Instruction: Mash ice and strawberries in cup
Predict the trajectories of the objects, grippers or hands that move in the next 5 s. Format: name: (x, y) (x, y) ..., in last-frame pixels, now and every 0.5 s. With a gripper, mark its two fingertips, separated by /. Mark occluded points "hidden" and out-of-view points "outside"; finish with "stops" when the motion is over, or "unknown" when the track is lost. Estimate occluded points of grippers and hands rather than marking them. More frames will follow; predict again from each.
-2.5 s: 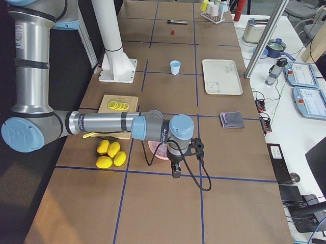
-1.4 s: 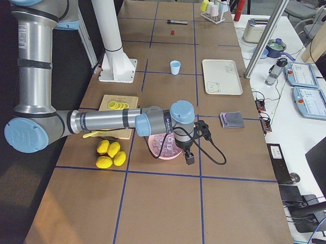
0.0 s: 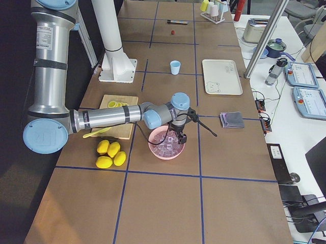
clear ice cube: (175, 140) (175, 140) (175, 140) (175, 140) (180, 129) (186, 118) (190, 105) (184, 84) (179, 63) hidden hidden
robot's right gripper: (171, 131)/(180, 143) (168, 133)/(176, 144) (167, 134)/(174, 145) (168, 137)/(172, 142) (171, 132)/(174, 136) (178, 126)/(181, 130) (186, 102)/(188, 105) (183, 76)/(184, 79) (179, 61)/(179, 63) (174, 58)/(174, 61) (173, 58)/(173, 62)

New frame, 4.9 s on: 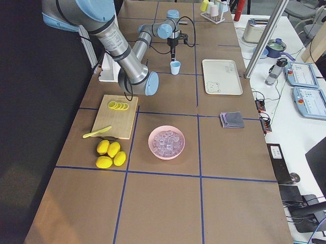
robot's right gripper: (173, 59)/(173, 61) (175, 55)/(175, 62) (183, 64)/(185, 72) (185, 84)/(190, 93) (178, 106)/(185, 117) (163, 125)/(169, 137) (161, 129)/(162, 142) (164, 131)/(162, 145) (162, 133)/(161, 145) (160, 135)/(160, 146) (160, 137)/(161, 147)

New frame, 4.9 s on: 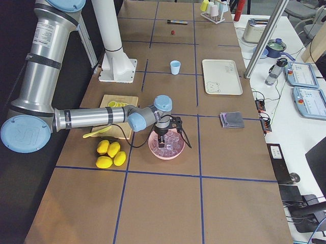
clear ice cube: (161, 146) (164, 142) (171, 131) (187, 107) (185, 79) (180, 67) (176, 63) (175, 63) hidden hidden hidden
robot's right gripper: (160, 137)/(161, 147) (161, 140)/(161, 145) (168, 133)/(169, 137) (184, 108)/(185, 111) (185, 77)/(185, 80) (178, 64)/(179, 66) (175, 60)/(175, 62) (174, 62)/(174, 64) (173, 61)/(173, 65) (178, 59)/(178, 66) (190, 65)/(189, 74)

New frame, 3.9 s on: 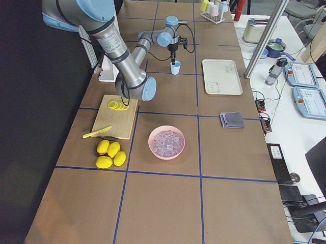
robot's right gripper: (173, 62)/(173, 65) (176, 58)/(176, 66) (187, 63)/(187, 71) (194, 85)/(195, 96) (184, 116)/(188, 129) (172, 133)/(175, 147) (168, 137)/(170, 150) (165, 141)/(167, 153) (166, 142)/(168, 151) (168, 142)/(170, 149) (168, 144)/(169, 151)

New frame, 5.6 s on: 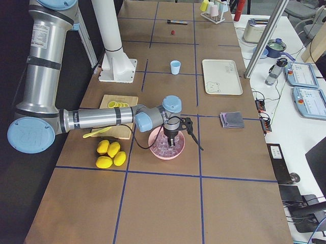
clear ice cube: (172, 145) (176, 119) (180, 94) (183, 72) (179, 64) (176, 60) (175, 63) hidden hidden hidden hidden
robot's left gripper: (176, 0)/(175, 4) (176, 0)/(175, 4) (177, 0)/(175, 4) (176, 0)/(175, 4) (176, 0)/(175, 4) (176, 0)/(175, 4) (176, 0)/(175, 4) (177, 1)/(175, 5) (178, 1)/(176, 5) (182, 1)/(179, 5) (184, 3)/(182, 7)
robot's right gripper: (171, 142)/(171, 146) (182, 123)/(183, 126) (187, 94)/(188, 97) (182, 70)/(182, 72) (177, 60)/(177, 62) (175, 59)/(175, 61) (176, 57)/(175, 63) (186, 57)/(186, 65) (195, 75)/(198, 85) (197, 105)/(203, 117) (190, 136)/(194, 151)

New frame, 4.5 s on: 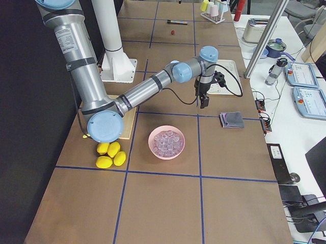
robot's left gripper: (182, 1)/(179, 5) (184, 3)/(182, 7) (186, 4)/(183, 7) (185, 6)/(182, 10) (184, 8)/(181, 11) (183, 13)/(181, 17) (183, 16)/(181, 20) (179, 21)/(177, 25) (175, 26)/(173, 30) (172, 29)/(171, 34) (172, 31)/(171, 34)
robot's right gripper: (197, 103)/(203, 115) (190, 134)/(195, 150) (173, 155)/(175, 173) (164, 159)/(165, 178) (163, 159)/(164, 178) stops

